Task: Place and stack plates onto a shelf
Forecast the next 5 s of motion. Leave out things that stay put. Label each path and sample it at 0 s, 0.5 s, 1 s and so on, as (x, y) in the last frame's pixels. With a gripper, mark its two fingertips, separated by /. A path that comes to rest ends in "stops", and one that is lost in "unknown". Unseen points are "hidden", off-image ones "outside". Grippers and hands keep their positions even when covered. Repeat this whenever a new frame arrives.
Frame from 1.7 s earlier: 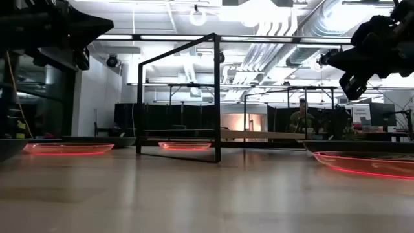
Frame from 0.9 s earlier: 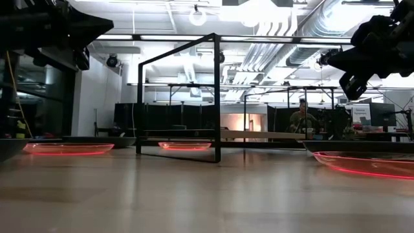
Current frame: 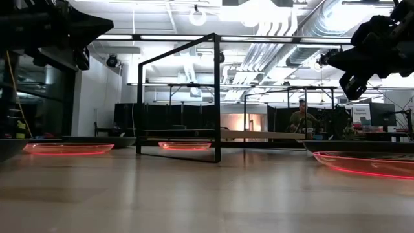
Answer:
robot's right gripper: (329, 63)/(329, 63) (329, 63)/(329, 63) (329, 63)/(329, 63) (329, 63)/(329, 63) (329, 63)/(329, 63) (329, 63)/(329, 63) (328, 63)/(328, 63) (322, 16)/(322, 16) (341, 52)/(346, 56) (401, 109)/outside (401, 142)/outside

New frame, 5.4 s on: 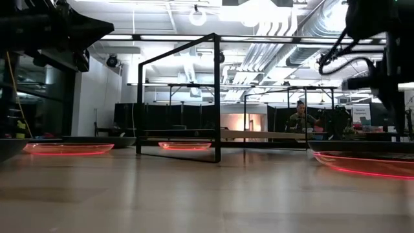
dark gray plate: (374, 149) (374, 149) (374, 142) (362, 140) (344, 140) (337, 107) (299, 59) (261, 105) (258, 113) (255, 121) (255, 124)
robot's right gripper: (404, 131)/outside outside outside outside (394, 132)/(394, 132) (390, 99)/(390, 99) (327, 68)/(327, 68) (291, 109)/(291, 109) (285, 122)/(285, 122) (286, 122)/(286, 122) (290, 116)/(296, 120)

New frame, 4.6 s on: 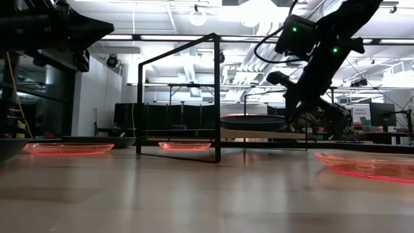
robot's right gripper: (287, 123)/(287, 123) (290, 114)/(297, 118) (255, 82)/(259, 88) (213, 90)/(213, 91) (217, 111)/(217, 111) (221, 113)/(221, 113) (212, 118)/(212, 118) (222, 122)/(222, 122) (226, 119)/(226, 119) (244, 82)/(244, 82) (274, 31)/(274, 31)

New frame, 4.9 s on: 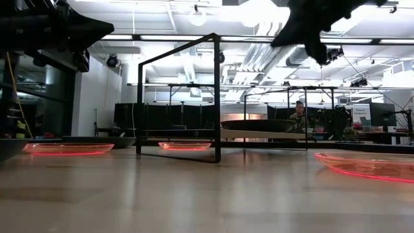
dark gray plate: (99, 142) (99, 142) (99, 142) (99, 142) (99, 142) (100, 137) (102, 133) (103, 128) (127, 99) (151, 70) (184, 59)
robot's left gripper: (114, 27)/(114, 27) (114, 27)/(114, 27) (118, 6)/(118, 6) (124, 64)/(130, 60) (120, 122)/(130, 120) (112, 141)/(122, 142) (115, 146)/(120, 146) (127, 116)/(128, 116) (143, 90)/(143, 90) (166, 50)/(166, 50) (189, 36)/(189, 36)
robot's right gripper: (272, 47)/(272, 47) (282, 16)/(282, 16) (281, 14)/(281, 14) (281, 14)/(281, 14) (282, 16)/(282, 16) stops

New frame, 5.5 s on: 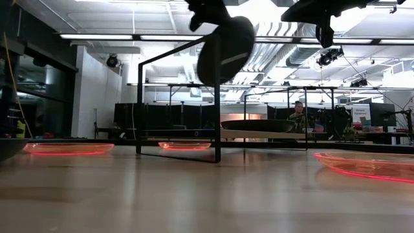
dark gray plate: (226, 51) (238, 48) (242, 56) (247, 77) (252, 98) (254, 110) (256, 115) (257, 121) stops
robot's left gripper: (234, 26)/(234, 26) (243, 23)/(243, 23) (244, 36)/(244, 36) (253, 66)/(253, 66) (257, 97)/(257, 97) (256, 97)/(257, 98) (251, 92)/(256, 92) (226, 14)/(229, 3) outside (138, 4)/outside (117, 68)/(115, 56)
robot's right gripper: (281, 18)/(281, 18) (281, 21)/(281, 21) (281, 22)/(281, 22) (277, 11)/(277, 11) outside outside outside outside outside outside outside

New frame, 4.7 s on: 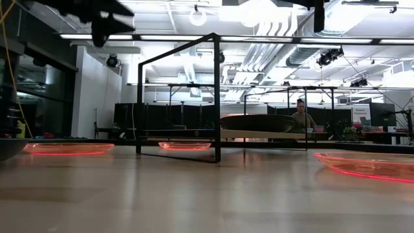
translucent orange plate: (69, 148) (68, 146) (67, 143) (66, 140) (64, 148) (63, 148) (80, 125) (111, 88) (149, 79) (192, 90) (203, 101)
robot's left gripper: (135, 32)/(134, 19) (99, 82)/(97, 72) (80, 121)/(84, 118) (73, 152)/(82, 154) (76, 147)/(83, 151) (73, 152)/(77, 155) (83, 143)/(83, 143) (111, 84)/(111, 84) (169, 29)/(169, 29) (204, 61)/(204, 61) (203, 85)/(203, 85)
robot's right gripper: outside outside outside (276, 5)/(276, 5) stops

